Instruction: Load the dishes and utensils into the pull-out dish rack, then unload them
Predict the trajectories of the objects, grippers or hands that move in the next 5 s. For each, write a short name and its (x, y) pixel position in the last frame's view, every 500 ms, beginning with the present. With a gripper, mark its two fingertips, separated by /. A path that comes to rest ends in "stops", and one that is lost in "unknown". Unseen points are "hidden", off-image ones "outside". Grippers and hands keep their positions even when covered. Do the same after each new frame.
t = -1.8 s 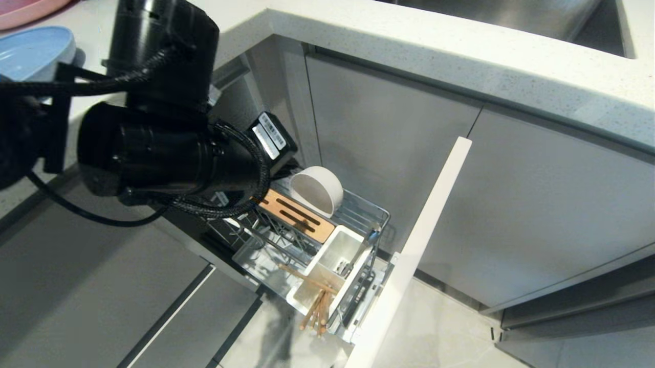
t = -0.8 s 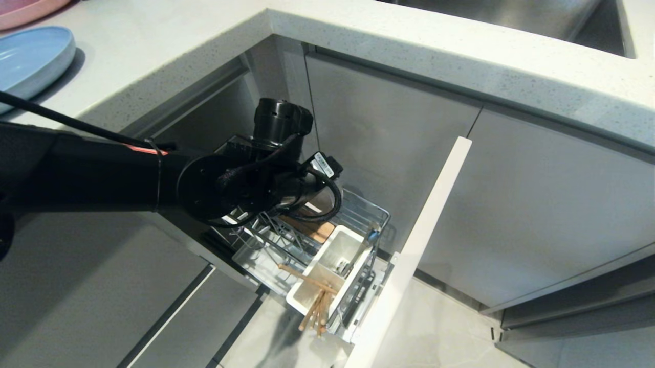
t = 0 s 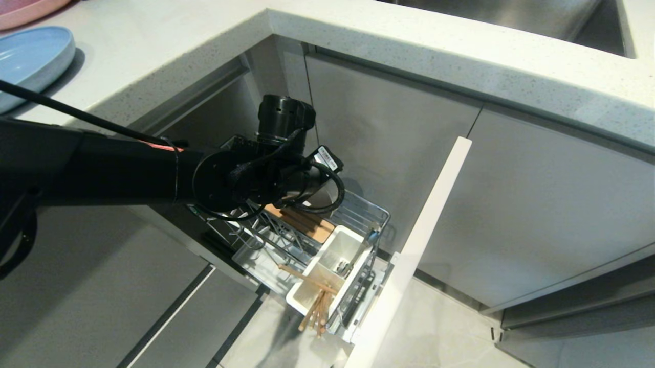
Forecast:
white bowl: (316, 191) (315, 188) (304, 178) (291, 167) (272, 129) (103, 27) hidden hidden hidden hidden (6, 60)
robot's left gripper: (317, 189)/(345, 169) (329, 179)/(333, 177) (328, 174)/(331, 171) (318, 146)/(318, 145) (298, 99)/(299, 98) outside outside outside outside outside outside/(10, 43)

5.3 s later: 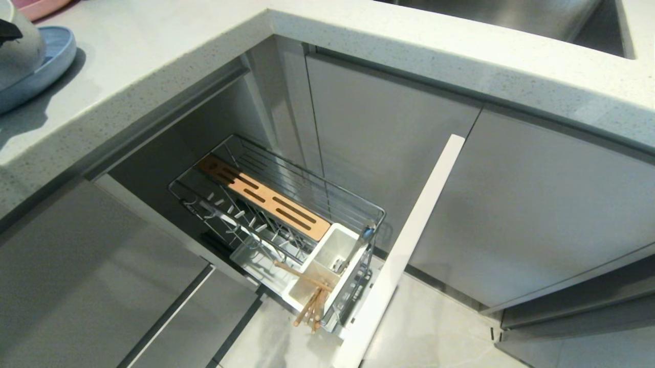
robot's left gripper: outside/(27, 40) outside/(17, 26) outside outside outside (144, 78)/(145, 77) (220, 217)/(244, 211) (240, 276)/(295, 279) (243, 280)/(305, 281) (251, 274)/(311, 271) (259, 276)/(320, 271)

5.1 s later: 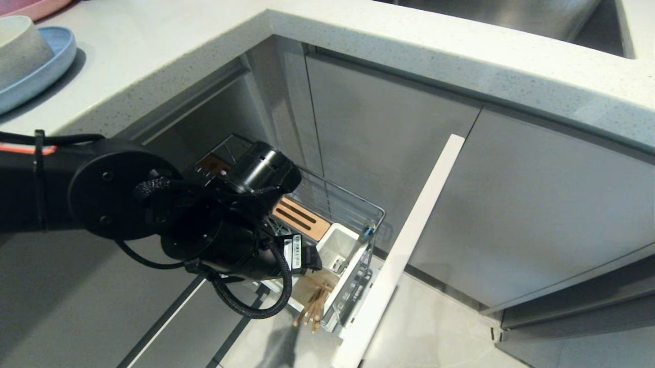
wooden chopstick: (302, 276) (302, 276) (303, 275) (302, 274) (301, 267) (288, 258) (256, 228) (182, 118) hidden hidden hidden
robot's left gripper: (259, 276)/(320, 271) (263, 274)/(322, 268) (281, 271)/(302, 269) (290, 268)/(295, 268) (286, 256)/(291, 255) (264, 237)/(270, 236) (219, 215)/(225, 213) (129, 116)/(133, 111) outside stops

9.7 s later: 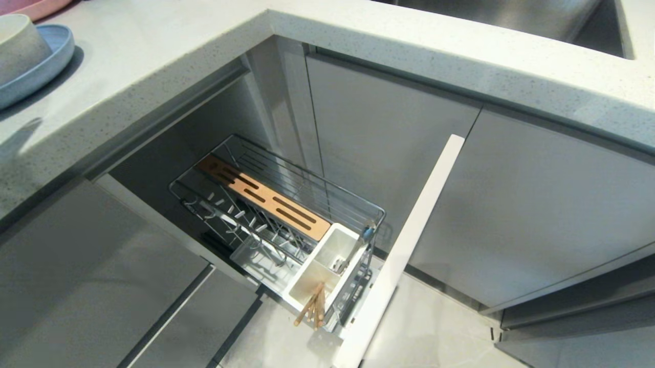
robot's left gripper: outside (143, 107)/(144, 106) (206, 232)/(235, 232) (209, 295)/(268, 306) (231, 320)/(297, 330) (238, 316)/(306, 322) (232, 296)/(301, 297) (252, 294)/(319, 289) (246, 309)/(315, 311) (239, 315)/(309, 320) (227, 309)/(296, 317)

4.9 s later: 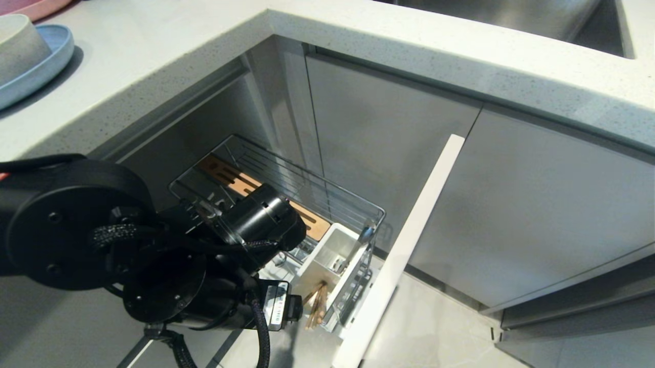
wooden chopstick: (312, 300) (312, 300) (312, 299) (311, 298) (310, 297) (308, 294) (307, 295) (305, 295) (285, 290) (254, 270) (223, 212)
robot's left gripper: (229, 310)/(298, 318) (227, 311)/(295, 320) (227, 304)/(294, 312) (239, 306)/(305, 311) (238, 310)/(304, 317) (250, 311)/(294, 316) (274, 315)/(280, 316) (275, 315)/(281, 316) (246, 310)/(252, 311) (222, 289)/(229, 289) (183, 249)/(189, 249)

